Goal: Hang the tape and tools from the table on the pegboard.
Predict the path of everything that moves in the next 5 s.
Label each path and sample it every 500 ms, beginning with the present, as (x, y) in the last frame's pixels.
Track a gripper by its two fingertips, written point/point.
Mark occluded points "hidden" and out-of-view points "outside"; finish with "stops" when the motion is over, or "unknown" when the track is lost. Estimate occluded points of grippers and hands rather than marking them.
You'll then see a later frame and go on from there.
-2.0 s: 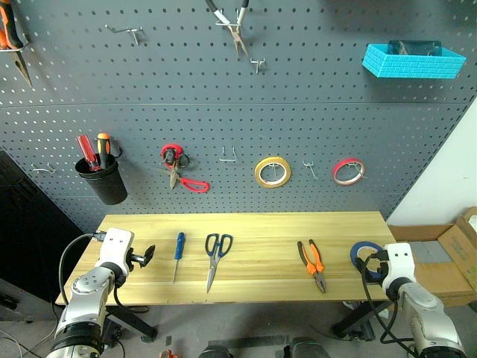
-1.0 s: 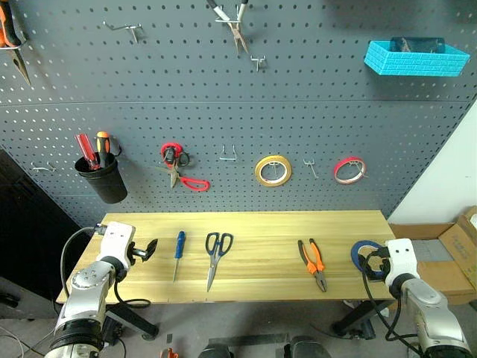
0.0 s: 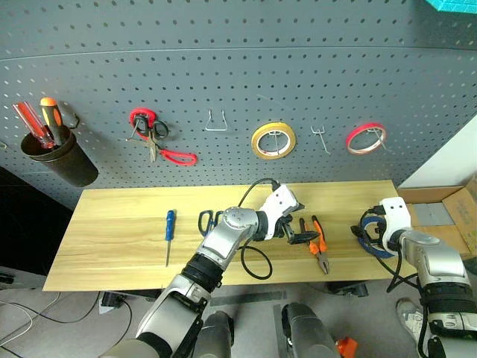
blue tape roll: (377, 237) (377, 230) (378, 228) (376, 224) (366, 203) (343, 173) (323, 169) (314, 166) (309, 161) (317, 155) (322, 151)
blue-handled scissors: (209, 234) (209, 229) (209, 227) (209, 230) (213, 243) (213, 248) (213, 249) (214, 248) (211, 244) (213, 238) (213, 235)
blue screwdriver: (169, 234) (167, 229) (165, 227) (167, 229) (173, 239) (174, 245) (174, 246) (174, 245) (171, 242) (173, 237) (172, 234)
left gripper: (320, 234)/(305, 207) (320, 241)/(309, 210) (325, 240)/(315, 210) (314, 231)/(300, 203) (283, 214)/(260, 191) (279, 204)/(256, 184) (285, 193)/(261, 173) (284, 196)/(259, 175) (265, 256)/(244, 231) (265, 271)/(244, 243) (266, 275)/(244, 246)
right gripper: (351, 227)/(382, 220) (348, 231)/(379, 223) (361, 231)/(374, 228) (360, 233)/(367, 230) (345, 221)/(352, 214) (323, 195)/(329, 187) (309, 189)/(315, 182) (307, 203)/(329, 178) (309, 225)/(337, 214) (305, 236)/(336, 227) (296, 237)/(329, 230)

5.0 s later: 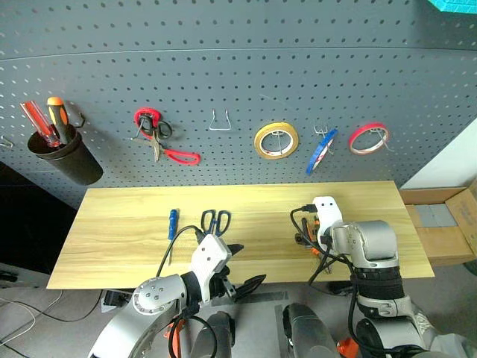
orange and black pliers: (317, 244) (319, 242) (321, 240) (324, 240) (325, 239) (324, 239) (324, 239) (324, 239) (322, 239) (325, 235) (323, 229)
left gripper: (266, 275)/(244, 246) (268, 271)/(244, 244) (269, 271)/(245, 243) (269, 269)/(246, 241) (267, 270)/(244, 242) (260, 271)/(238, 243) (258, 278)/(237, 248) (256, 282)/(236, 251) (259, 280)/(237, 249) (260, 275)/(239, 245) (264, 274)/(242, 244)
right gripper: (296, 237)/(329, 230) (303, 240)/(333, 231) (299, 222)/(330, 222) (315, 220)/(344, 227) (334, 223)/(360, 231) (324, 223)/(353, 228) (313, 239)/(344, 241) (304, 249)/(336, 250) (288, 243)/(320, 238) (309, 247)/(339, 212) (325, 254)/(344, 232)

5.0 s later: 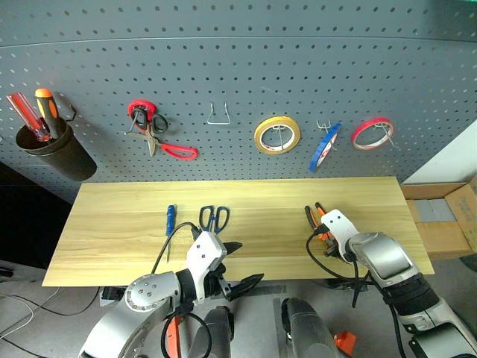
blue tape roll: (326, 148) (323, 148) (323, 148) (321, 150) (320, 151) (319, 152) (322, 153) (327, 161) (324, 166) (324, 164) (324, 159)
orange and black pliers: (323, 229) (326, 230) (326, 230) (325, 230) (324, 230) (319, 230) (297, 231) (257, 155) (243, 97) (243, 79) (245, 86)
blue-handled scissors: (212, 231) (211, 232) (211, 232) (211, 233) (211, 234) (211, 234) (213, 234) (220, 240) (221, 244) (220, 243) (218, 239)
blue screwdriver: (170, 230) (168, 231) (168, 231) (168, 232) (168, 233) (169, 233) (172, 233) (181, 235) stops
left gripper: (264, 274)/(242, 244) (268, 280)/(246, 248) (268, 279)/(247, 247) (268, 278)/(247, 246) (268, 278)/(247, 246) (266, 275)/(244, 243) (252, 265)/(229, 238) (229, 208)/(195, 188) (213, 167)/(176, 156) (220, 173)/(187, 166) (226, 159)/(193, 151)
right gripper: (325, 254)/(344, 232) (323, 251)/(345, 232) (314, 242)/(339, 225) (313, 233)/(335, 222) (314, 227)/(331, 220) (309, 225)/(324, 219) (284, 235)/(299, 219) (243, 153)/(267, 145) (228, 90)/(260, 84) (228, 71)/(260, 67) (230, 77)/(261, 72)

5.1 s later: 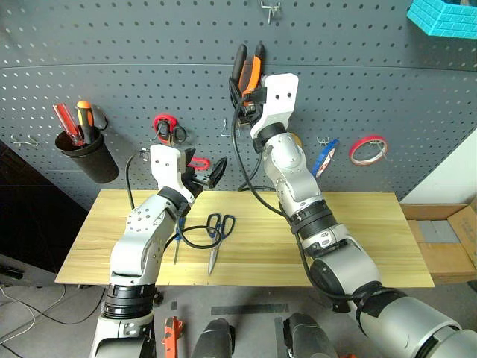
orange and black pliers: (245, 87) (238, 81) (230, 92) (228, 101) (233, 109) (232, 110) (225, 105) (226, 105) (226, 105) (227, 105) (232, 107)
blue-handled scissors: (218, 239) (217, 236) (217, 236) (217, 236) (217, 236) (215, 234) (210, 233) (211, 233) (210, 233) (206, 229) (198, 220)
blue screwdriver: (179, 236) (176, 233) (176, 233) (176, 233) (176, 233) (174, 232) stops
left gripper: (227, 157)/(195, 148) (220, 164)/(189, 155) (214, 167)/(183, 157) (214, 176)/(183, 168) (213, 188)/(183, 182) (216, 214)/(187, 213) (214, 244)/(184, 241) (218, 250)/(190, 245) (212, 248)/(196, 245) (205, 245)/(199, 244) (194, 243)/(187, 242)
right gripper: (230, 78)/(262, 73) (222, 75)/(256, 67) (213, 88)/(248, 78) (215, 119)/(248, 104) (225, 155)/(256, 134) (242, 215)/(262, 183) (242, 259)/(250, 218) (245, 264)/(252, 224) (246, 257)/(253, 217) (245, 249)/(255, 211) (256, 210)/(276, 178)

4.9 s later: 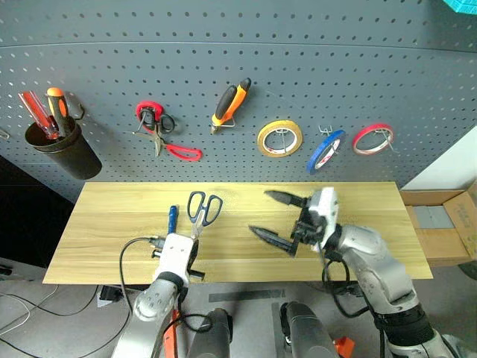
blue tape roll: (326, 151) (328, 156) (328, 160) (327, 161) (326, 162) (325, 162) (325, 162) (323, 160) (326, 151) (330, 142) (331, 141)
orange and black pliers: (230, 106) (236, 111) (241, 116) (241, 117) (240, 118) (239, 119) (239, 119) (236, 118) (232, 105) (228, 92) (227, 91)
blue-handled scissors: (200, 219) (172, 190) (141, 152) (153, 152) (164, 154) (168, 150) (170, 146) (171, 147) (165, 135) (152, 127) (149, 126)
left gripper: (198, 239)/(192, 238) (175, 215)/(167, 214) (151, 181)/(141, 181) (161, 180)/(151, 180) (171, 182)/(162, 182) (180, 180)/(163, 180) (190, 179)/(158, 180) (182, 211)/(149, 211) (180, 216)/(147, 214) (187, 213)/(154, 212) (175, 213)/(162, 212)
right gripper: (249, 227)/(265, 192) (257, 194)/(279, 164) (259, 174)/(284, 145) (257, 175)/(281, 145) (255, 179)/(279, 147) (255, 180)/(278, 148) (254, 181)/(277, 149) (247, 217)/(267, 184) (223, 210)/(241, 175) (224, 213)/(244, 181) (225, 208)/(245, 178)

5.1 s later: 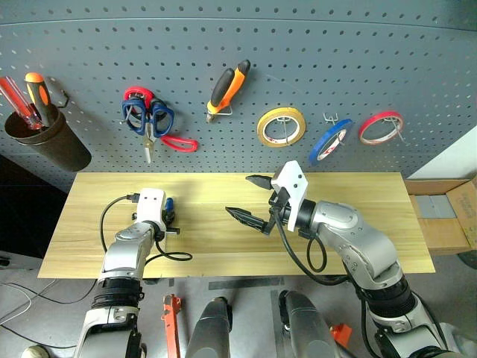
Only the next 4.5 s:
blue tape roll: (331, 141) (331, 142) (332, 147) (333, 158) (329, 158) (320, 157) stops
orange and black pliers: (227, 90) (228, 91) (233, 97) (243, 111) (240, 113) (231, 113) stops
blue-handled scissors: (148, 126) (148, 126) (159, 130) (175, 139) (171, 141) (162, 142) stops
blue screwdriver: (168, 222) (166, 222) (154, 210) (102, 151) (78, 78) (60, 70) (40, 64) (37, 79) (56, 115) (78, 134)
left gripper: (172, 213)/(163, 212) (170, 212)/(164, 211) (159, 200)/(151, 199) (105, 138)/(96, 138) (80, 70)/(71, 72) (63, 63)/(54, 65) (43, 57)/(34, 60) (39, 72)/(30, 75) (53, 81)/(23, 86) (67, 67)/(20, 75)
right gripper: (225, 207)/(245, 177) (226, 208)/(244, 177) (223, 204)/(241, 170) (218, 185)/(236, 152) (209, 169)/(228, 137) (207, 171)/(228, 139) (205, 175)/(226, 143) (205, 175)/(226, 143) (205, 175)/(226, 143) (210, 183)/(230, 149)

